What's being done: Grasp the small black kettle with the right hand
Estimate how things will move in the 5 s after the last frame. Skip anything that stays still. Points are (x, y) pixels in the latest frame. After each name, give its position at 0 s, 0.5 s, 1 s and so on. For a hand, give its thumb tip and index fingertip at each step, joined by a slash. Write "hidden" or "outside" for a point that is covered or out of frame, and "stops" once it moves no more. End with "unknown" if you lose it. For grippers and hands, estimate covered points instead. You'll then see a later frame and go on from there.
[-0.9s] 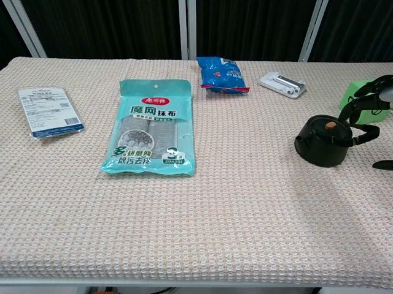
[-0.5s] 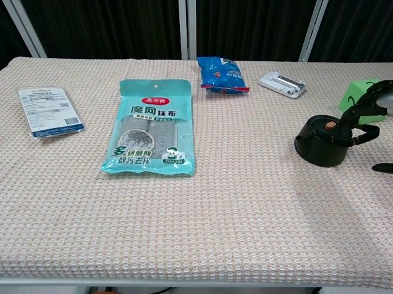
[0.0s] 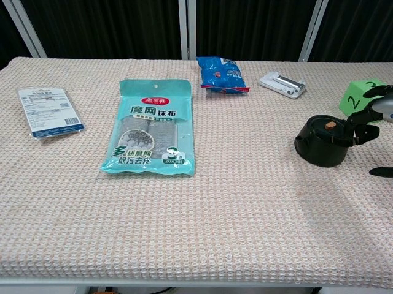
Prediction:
small black kettle: (327, 140) (327, 140) (327, 140) (327, 140) (327, 141) (328, 143) (329, 145) (334, 124) (342, 110) (341, 107) (336, 107)
right robot hand: (370, 172)/(348, 141) (365, 177)/(356, 150) (362, 182)/(361, 158) (359, 187)/(362, 164) (357, 186)/(370, 168) (344, 170)/(370, 154) (332, 156)/(367, 127) (320, 113)/(366, 92) (322, 91)/(368, 74) (322, 69)/(364, 65) (320, 66)/(358, 66)

